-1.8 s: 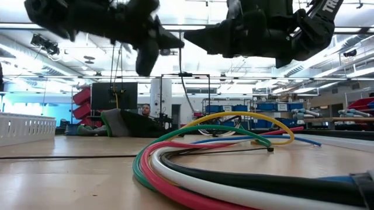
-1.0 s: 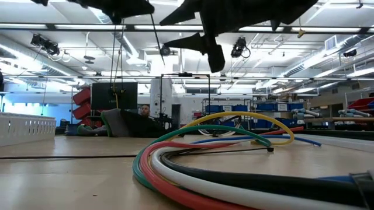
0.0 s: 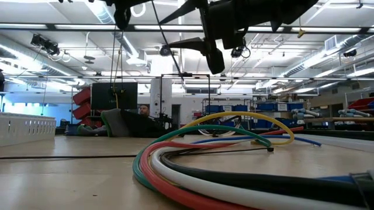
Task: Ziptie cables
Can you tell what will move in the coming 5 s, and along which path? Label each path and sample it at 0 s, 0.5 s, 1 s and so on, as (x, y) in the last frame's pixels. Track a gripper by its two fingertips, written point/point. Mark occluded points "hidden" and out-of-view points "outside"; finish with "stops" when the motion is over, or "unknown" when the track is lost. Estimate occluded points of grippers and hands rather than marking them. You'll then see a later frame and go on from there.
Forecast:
black zip tie: (164, 35) (162, 30) (161, 32) (159, 33) (162, 30) (165, 31) (173, 38) (176, 49) (176, 54) stops
robot's left gripper: outside (156, 2)/(156, 2) (156, 7)/(156, 7) (155, 16)/(155, 16) (158, 18)/(158, 18) (170, 30)/(170, 30) (176, 34)/(176, 34) (183, 38)/(183, 38) (182, 39)/(182, 39) stops
robot's right gripper: (164, 45)/(158, 25) (161, 46)/(156, 30) (161, 46)/(158, 34) (161, 45)/(157, 33) (159, 40)/(159, 39) (157, 32)/(157, 32) (167, 39)/(167, 39) (167, 54)/(167, 54) (169, 61)/(169, 61) stops

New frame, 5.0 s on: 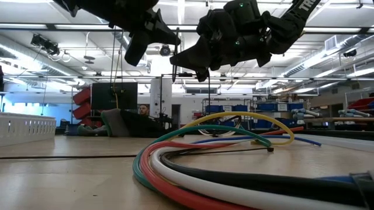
robot's left gripper: (180, 42)/(180, 42) (180, 40)/(180, 40) (179, 40)/(179, 40) (179, 40)/(179, 40) (179, 40)/(179, 40) (179, 40)/(179, 40) (179, 40)/(179, 40) (179, 40)/(179, 40) (178, 41)/(178, 41) (176, 44)/(176, 44) (180, 55)/(180, 55)
robot's right gripper: (170, 61)/(170, 61) (170, 61)/(170, 62) (170, 61)/(170, 61) (170, 61)/(170, 61) (170, 61)/(170, 61) (170, 62)/(170, 62) (170, 62)/(170, 62) (170, 61)/(170, 61) (169, 55)/(169, 55) (167, 47)/(167, 47) (168, 52)/(168, 52)

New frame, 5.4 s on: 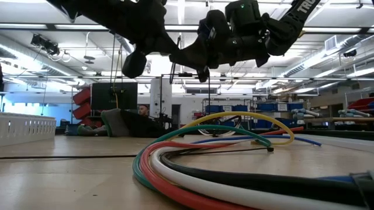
black zip tie: (174, 61) (173, 64) (172, 68) (174, 72) (175, 75) (176, 74) (176, 75) (174, 73) (169, 70) (168, 75) (172, 78)
robot's left gripper: (180, 52)/(180, 52) (176, 56)/(176, 56) (175, 56)/(175, 56) (178, 66)/(178, 66) (178, 65)/(178, 65) (179, 64)/(179, 64) (182, 64)/(182, 64) (178, 71)/(178, 71) (169, 65)/(169, 65) (173, 66)/(173, 66) (177, 73)/(177, 73)
robot's right gripper: (169, 59)/(169, 59) (170, 62)/(170, 62) (171, 61)/(171, 61) (172, 66)/(172, 66) (173, 71)/(173, 71) (173, 69)/(173, 69) (172, 60)/(172, 60) (175, 56)/(174, 62) (181, 54)/(176, 74) (181, 39)/(174, 58) (179, 39)/(174, 56)

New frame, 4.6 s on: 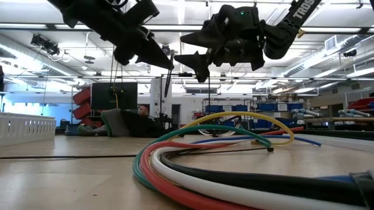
black zip tie: (169, 75) (173, 79) (174, 78) (175, 78) (175, 78) (174, 78) (174, 78) (172, 78) (170, 81) (170, 81) (158, 64)
robot's left gripper: (174, 68)/(174, 68) (178, 71)/(178, 71) (178, 70)/(178, 70) (179, 70)/(179, 70) (179, 69)/(179, 69) (179, 69)/(179, 69) (178, 71)/(178, 71) (176, 74)/(176, 74) (176, 85)/(176, 85) (177, 80)/(177, 80) (161, 62)/(161, 62)
robot's right gripper: (180, 39)/(174, 57) (179, 39)/(174, 56) (177, 44)/(174, 54) (176, 45)/(174, 55) (176, 46)/(173, 55) (174, 47)/(172, 53) (173, 54)/(173, 54) (174, 57)/(174, 57) (174, 58)/(174, 58) (177, 52)/(175, 59) (198, 40)/(192, 53)

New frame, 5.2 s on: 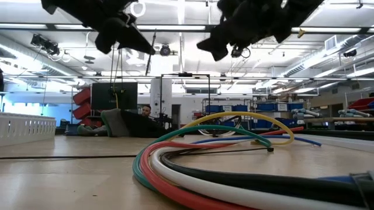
black zip tie: (151, 54) (150, 52) (150, 51) (150, 51) (151, 50) (153, 55) (156, 63) (159, 71) (160, 72) (159, 70) (159, 67)
multicolored cable bundle: (243, 168) (243, 168) (243, 168) (209, 166) (217, 121) (236, 94) (236, 98) (235, 102) (232, 105) (226, 107) (220, 109)
black zip tie: (136, 156) (136, 156) (136, 156) (157, 154) (169, 147) (167, 143) stops
robot's left gripper: (155, 52)/(155, 52) (154, 49)/(154, 49) (155, 49)/(155, 49) (154, 50)/(154, 50) (156, 46)/(156, 46) (158, 35)/(158, 35) (162, 64)/(162, 64) (166, 69)/(166, 69) (166, 65)/(166, 65) (161, 63)/(161, 63) (163, 60)/(163, 60)
robot's right gripper: (210, 31)/(197, 45) (206, 80)/(175, 84) (177, 101)/(137, 97) (172, 198)/(156, 191) (180, 86)/(180, 86) (221, 50)/(221, 50) (212, 63)/(212, 63) (208, 64)/(208, 64) (205, 61)/(205, 61) (198, 57)/(198, 57) (182, 82)/(182, 82)

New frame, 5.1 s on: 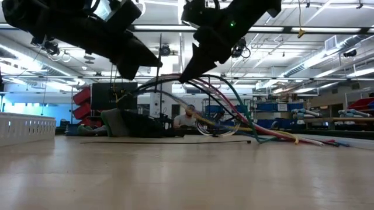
black zip tie: (158, 67) (158, 73) (158, 79) (159, 78) (160, 77) (160, 77) (160, 77) (160, 83) stops
multicolored cable bundle: (219, 109) (221, 118) (222, 125) stops
robot's left gripper: (162, 64)/(162, 64) (159, 74)/(159, 74) (158, 78)/(158, 78) (161, 73)/(161, 73) (161, 74)/(161, 74) (160, 75)/(160, 75) (161, 76)/(161, 76) (148, 71)/(151, 78) (145, 76)/(145, 79) (151, 87)/(153, 92) (155, 81)/(159, 87)
robot's right gripper: (180, 81)/(181, 81) (165, 56)/(169, 58) (158, 46)/(160, 54) (158, 40)/(158, 50) (153, 59)/(154, 66) (153, 56)/(154, 60) (154, 60)/(154, 60) (159, 70)/(159, 70) (161, 72)/(161, 72) (159, 69)/(159, 69) (159, 69)/(159, 69)

